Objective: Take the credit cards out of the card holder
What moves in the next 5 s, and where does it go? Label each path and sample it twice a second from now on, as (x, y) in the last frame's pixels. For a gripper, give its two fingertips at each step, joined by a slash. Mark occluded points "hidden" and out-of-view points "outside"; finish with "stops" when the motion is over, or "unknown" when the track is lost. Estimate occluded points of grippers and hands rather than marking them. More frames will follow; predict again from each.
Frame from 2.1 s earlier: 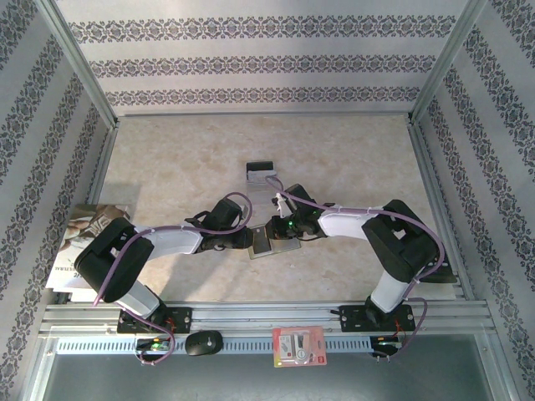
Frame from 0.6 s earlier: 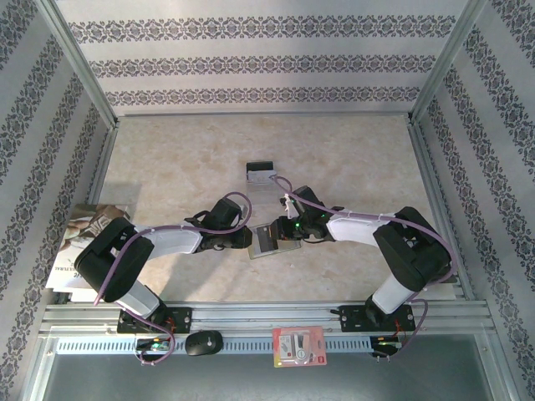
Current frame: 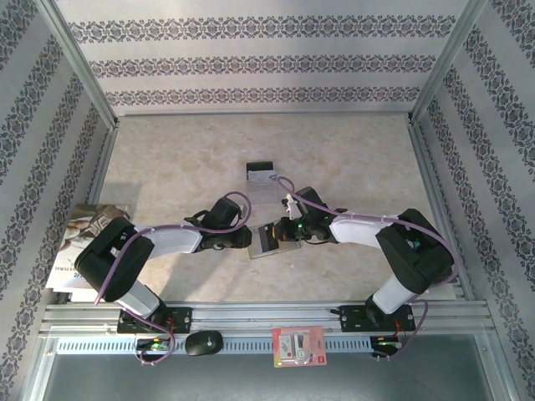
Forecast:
black credit card: (268, 237) (281, 232) (278, 212) (269, 211) (266, 187) (260, 153) (261, 164) (262, 167) stops
robot's left gripper: (246, 240)/(250, 241) (245, 239)/(251, 239) (239, 224)/(249, 224) (238, 225)/(250, 226) (240, 222)/(251, 224) (224, 221)/(238, 222) (217, 216)/(232, 215) stops
robot's right gripper: (275, 234)/(275, 234) (285, 229)/(285, 229) (283, 209)/(283, 209) (274, 207)/(274, 207) (269, 180)/(269, 180) (261, 149)/(261, 149) (260, 160)/(260, 160) (261, 162)/(261, 162) (261, 165)/(261, 165) (259, 166)/(259, 159) (250, 147)/(254, 139)

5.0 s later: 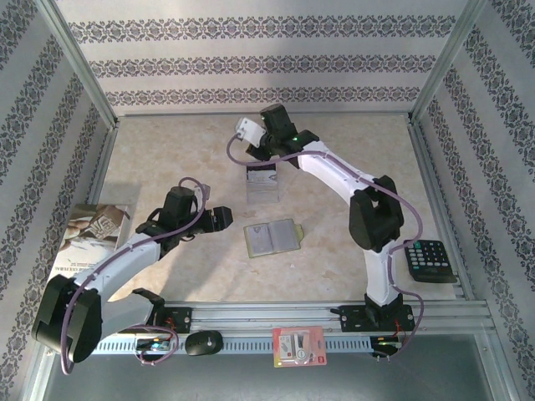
robot's left gripper: (214, 217)/(231, 215) (202, 223)/(224, 218) (200, 228)/(221, 222) (200, 228)/(221, 223) (214, 236)/(229, 233) (233, 236)/(244, 235) (234, 237)/(243, 237) (234, 238)/(242, 238) (234, 237)/(243, 237) (235, 237)/(244, 237) (231, 233)/(243, 233)
robot's right gripper: (250, 148)/(254, 139) (256, 195)/(265, 190) (254, 244)/(262, 236) (255, 245)/(257, 242) (252, 240)/(252, 240) (255, 238)/(255, 238) (257, 238)/(257, 238) (274, 237)/(276, 236) (278, 225)/(286, 224) (264, 236)/(270, 235) (280, 240)/(286, 239)

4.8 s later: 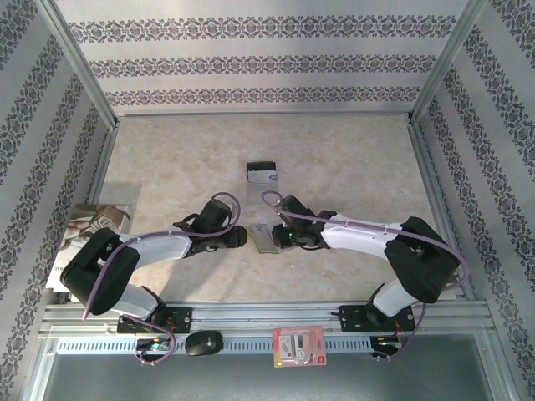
green card holder with clear sleeves: (274, 236) (275, 239) (274, 240) (273, 240) (273, 240) (273, 240) (273, 240) (273, 240) (272, 241) (270, 245) (267, 247)
white credit card: (264, 238) (262, 241) (261, 242) (260, 242) (260, 242) (260, 242) (260, 242) (260, 242) (259, 243) (257, 244) (255, 246)
robot's left gripper: (235, 237)/(245, 237) (238, 234)/(252, 236) (244, 244)/(254, 246) (240, 242)/(249, 244) (240, 242)/(248, 243) (240, 242)/(248, 242) (240, 239)/(249, 239) (239, 229)/(252, 230) (235, 235)/(249, 236) (231, 238)/(245, 239) (233, 241)/(245, 243)
robot's right gripper: (277, 237)/(283, 236) (280, 239)/(286, 238) (281, 235)/(288, 234) (257, 232)/(262, 231) (267, 234)/(271, 234) (278, 236)/(282, 236) (279, 243)/(284, 242) (266, 220)/(272, 219) (267, 211)/(275, 210) (271, 223)/(280, 222) (270, 229)/(279, 227)

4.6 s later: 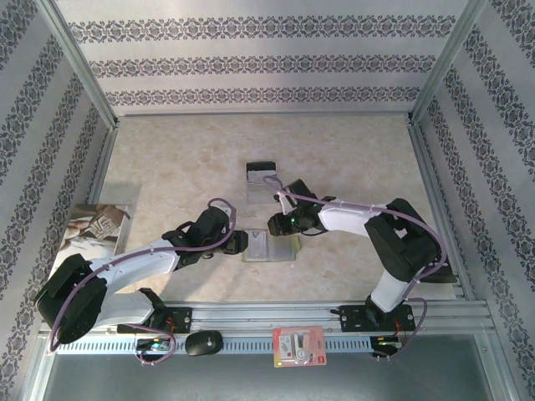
robot's left gripper: (231, 238)/(245, 239) (233, 242)/(244, 244) (233, 242)/(245, 245) (233, 242)/(246, 245) (238, 244)/(247, 246) (239, 249)/(245, 251) (239, 250)/(245, 251) (239, 250)/(244, 251) (240, 250)/(243, 251) (238, 248)/(245, 250) (243, 239)/(252, 242)
robot's right gripper: (271, 229)/(280, 228) (268, 231)/(275, 230) (275, 263)/(283, 261) (278, 246)/(287, 245) (267, 240)/(273, 238) (261, 245)/(265, 244) (265, 246)/(268, 246) (264, 246)/(264, 246) (271, 245)/(271, 245) (274, 244)/(277, 244) (270, 243)/(276, 242)

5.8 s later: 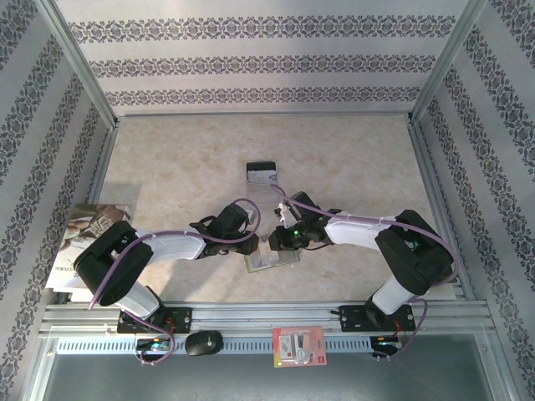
white credit card: (267, 250) (269, 235) (270, 220) (270, 208) (267, 206) (278, 170) (264, 173) (262, 175) stops
robot's left gripper: (251, 242)/(256, 244) (248, 241)/(255, 243) (253, 214)/(265, 219) (258, 207)/(264, 211) (264, 205)/(265, 206) (273, 170)/(273, 170) (264, 167)/(264, 167) (262, 167)/(262, 167) (262, 173)/(262, 173) (261, 177)/(261, 177) (260, 171)/(261, 177)
robot's right gripper: (270, 246)/(273, 246) (282, 241)/(282, 241) (280, 215)/(280, 215) (274, 208)/(274, 208) (272, 204)/(272, 204) (291, 207)/(294, 206) (298, 212)/(302, 213) stops

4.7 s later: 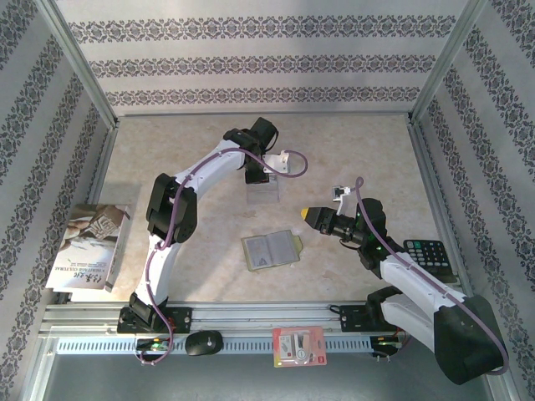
green card holder with clear sleeves: (271, 250) (271, 250) (271, 250) (271, 250) (269, 250) (266, 245) (266, 245) (271, 245) (276, 244) (280, 244) (280, 244)
robot's left gripper: (261, 176)/(261, 176) (261, 162)/(263, 170) (231, 143)/(245, 152) (204, 212)/(219, 212) (209, 213)/(222, 212) (229, 236)/(241, 237) (232, 247)/(243, 248) (233, 247)/(243, 249) (234, 246)/(245, 249) (250, 239)/(260, 242) (250, 239)/(260, 242)
robot's right gripper: (302, 212)/(305, 212) (301, 212)/(305, 213) (264, 239)/(271, 236) (250, 259)/(257, 251) (255, 253)/(255, 253) (256, 242)/(256, 242) (259, 238)/(259, 238) (276, 241)/(284, 240) (276, 231)/(285, 229) (270, 239)/(279, 237) (275, 242)/(283, 239)

